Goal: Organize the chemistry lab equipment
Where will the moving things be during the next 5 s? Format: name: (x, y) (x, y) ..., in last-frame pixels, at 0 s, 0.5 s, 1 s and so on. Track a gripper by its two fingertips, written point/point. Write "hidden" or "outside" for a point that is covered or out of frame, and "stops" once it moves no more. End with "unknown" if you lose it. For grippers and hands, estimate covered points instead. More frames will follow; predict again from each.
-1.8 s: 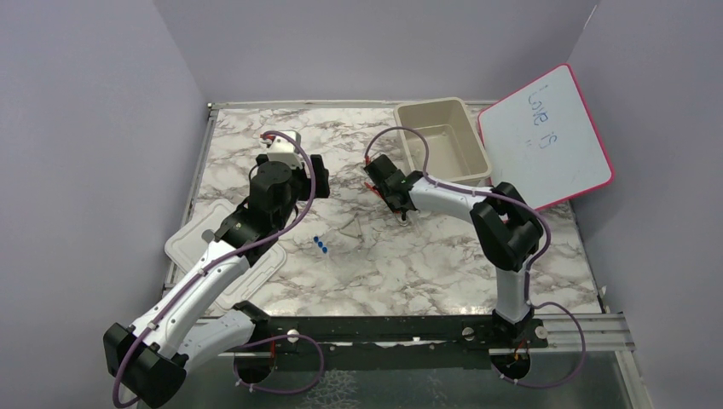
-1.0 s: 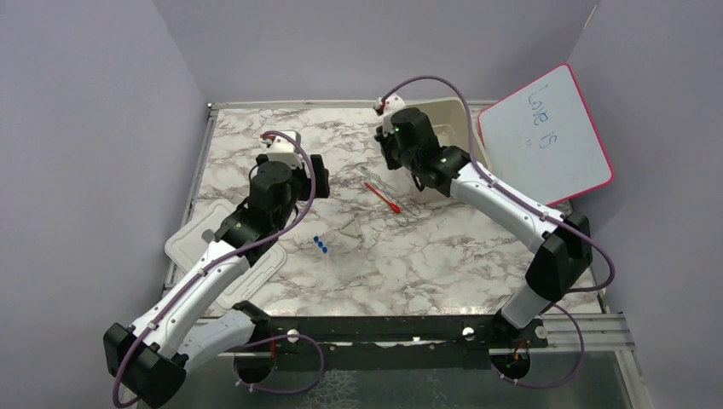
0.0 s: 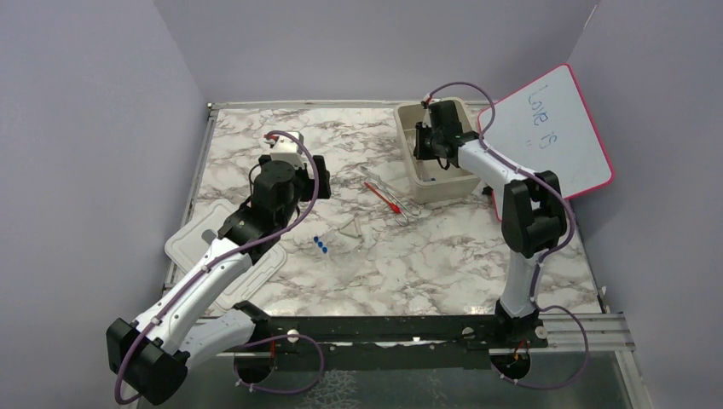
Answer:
red spatula: (383, 198) (383, 198) (383, 198) (383, 198) (382, 198) (381, 198) (407, 160) (434, 122) (430, 146) (427, 169) hidden
robot's right gripper: (416, 153)/(420, 153) (415, 148)/(425, 147) (379, 163)/(384, 160) (376, 199)/(383, 195) (378, 200)/(383, 196) (378, 197)/(379, 197) (379, 156)/(379, 156) (432, 119)/(432, 119) (426, 155)/(426, 155) (419, 165)/(426, 164) (400, 150)/(409, 148)

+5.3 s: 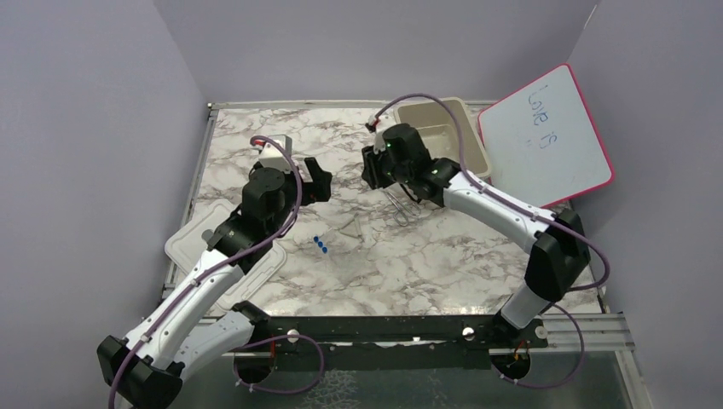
clay triangle: (351, 229) (351, 229) (353, 228) (357, 219) hidden (450, 168) (448, 170) stops
robot's left gripper: (298, 175)/(330, 173) (292, 177)/(325, 176) (288, 181)/(321, 180) (288, 181)/(321, 180) (285, 180)/(318, 179) (288, 182)/(321, 181) (291, 183)/(324, 182) (281, 177)/(315, 173) (246, 155)/(284, 146) (213, 151)/(253, 139) (215, 157)/(255, 145)
robot's right gripper: (364, 176)/(373, 172) (354, 221)/(363, 217) (356, 228)/(361, 226) (363, 220)/(364, 219) (379, 158)/(381, 158) (449, 134)/(451, 134) (444, 163)/(446, 163) (443, 156)/(452, 157) (369, 148)/(386, 144) (291, 183)/(306, 184) (272, 172)/(283, 176)

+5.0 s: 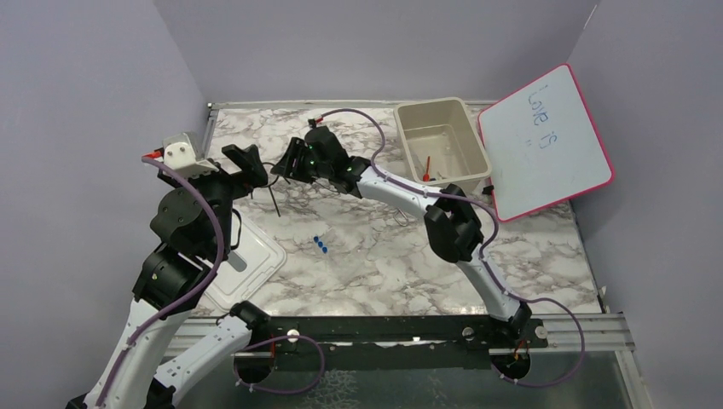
black wire tripod stand: (267, 184) (272, 185) (299, 189) (338, 187) (332, 187) (330, 188) (331, 185) stops
robot's left gripper: (215, 157)/(255, 145) (221, 160)/(261, 149) (238, 171)/(276, 162) (289, 195)/(322, 190) (294, 192)/(326, 186) (258, 184)/(291, 171) (248, 182)/(281, 167) stops
robot's right gripper: (272, 173)/(284, 176) (275, 175)/(276, 176) (312, 179)/(312, 179) (350, 183)/(355, 184) (343, 168)/(355, 167) (330, 188)/(346, 183) (330, 193)/(343, 188) (343, 189)/(350, 186) (334, 178)/(346, 173) (324, 176)/(332, 169) (315, 176)/(321, 170)

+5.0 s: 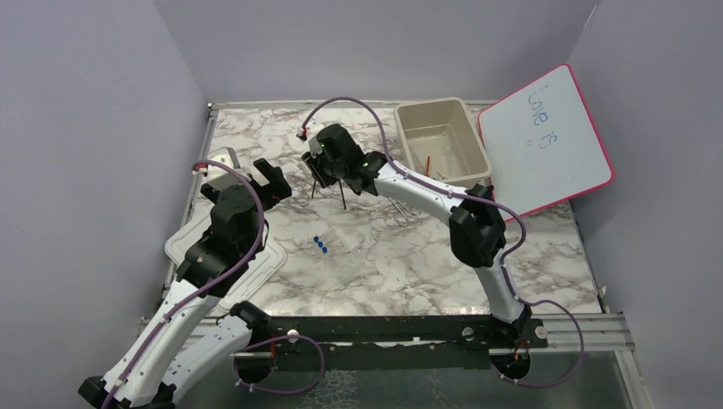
black wire tripod stand: (330, 180) (331, 179) (336, 172) (368, 132) (433, 114) (437, 127) (434, 135) stops
robot's left gripper: (244, 182)/(277, 168) (245, 182)/(279, 168) (245, 182)/(279, 168) (246, 182)/(280, 168) (264, 180)/(297, 169) (273, 179)/(306, 169) (276, 179)/(308, 169) (276, 179)/(309, 169) (275, 179)/(308, 169) (279, 186)/(311, 179) (285, 191)/(317, 187)
robot's right gripper: (314, 176)/(321, 170) (315, 176)/(320, 174) (323, 170)/(323, 170) (354, 112)/(354, 112) (428, 98)/(428, 98) (428, 120)/(428, 120) (425, 124)/(426, 124) (421, 120)/(430, 118) (415, 104)/(426, 102) (369, 174)/(382, 167) (382, 196)/(389, 193)

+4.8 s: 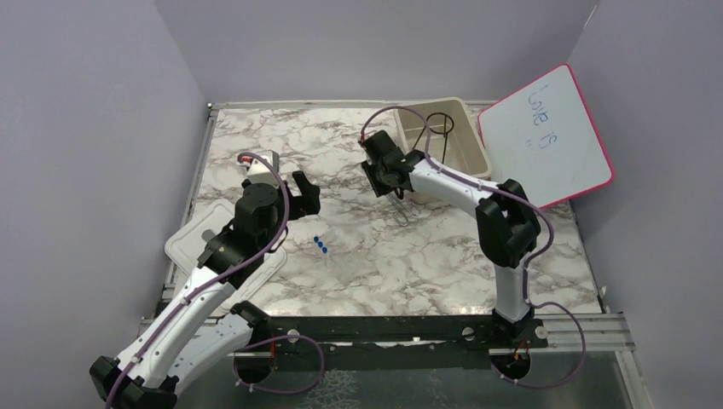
metal crucible tongs: (391, 197) (391, 197) (390, 197) (386, 199) (385, 188) (396, 146) (434, 132) (426, 152) (424, 160) stops
robot's right gripper: (378, 190)/(385, 186) (382, 196)/(391, 191) (381, 197)/(386, 194) (377, 200)/(381, 198) (379, 195)/(379, 195) (393, 134)/(393, 134) (432, 130)/(432, 130) (420, 156)/(420, 156) (416, 162)/(422, 162) (407, 141)/(417, 139) (366, 179)/(380, 171)

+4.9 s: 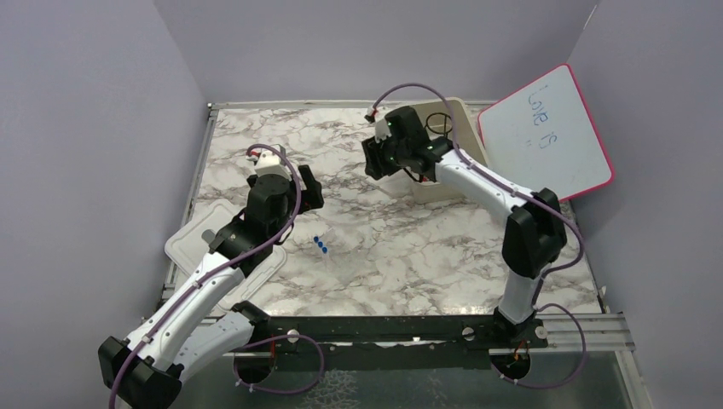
clear plastic pipette: (382, 189) (382, 189) (382, 189) (377, 190) (374, 186) (408, 148) (427, 134) (420, 159) stops
robot's left gripper: (286, 189)/(319, 183) (285, 190)/(317, 184) (285, 190)/(317, 184) (284, 190)/(316, 184) (284, 190)/(316, 184) (282, 192)/(314, 186) (285, 194)/(318, 188) (265, 193)/(297, 183) (244, 215)/(261, 207) (247, 227)/(259, 221) (253, 225)/(259, 222)
robot's right gripper: (368, 170)/(381, 163) (367, 189)/(381, 180) (370, 193)/(379, 187) (369, 196)/(372, 194) (371, 188)/(371, 188) (412, 111)/(412, 111) (420, 140)/(420, 140) (414, 164)/(417, 164) (413, 155)/(421, 154) (412, 146)/(419, 145) (406, 159)/(412, 159)

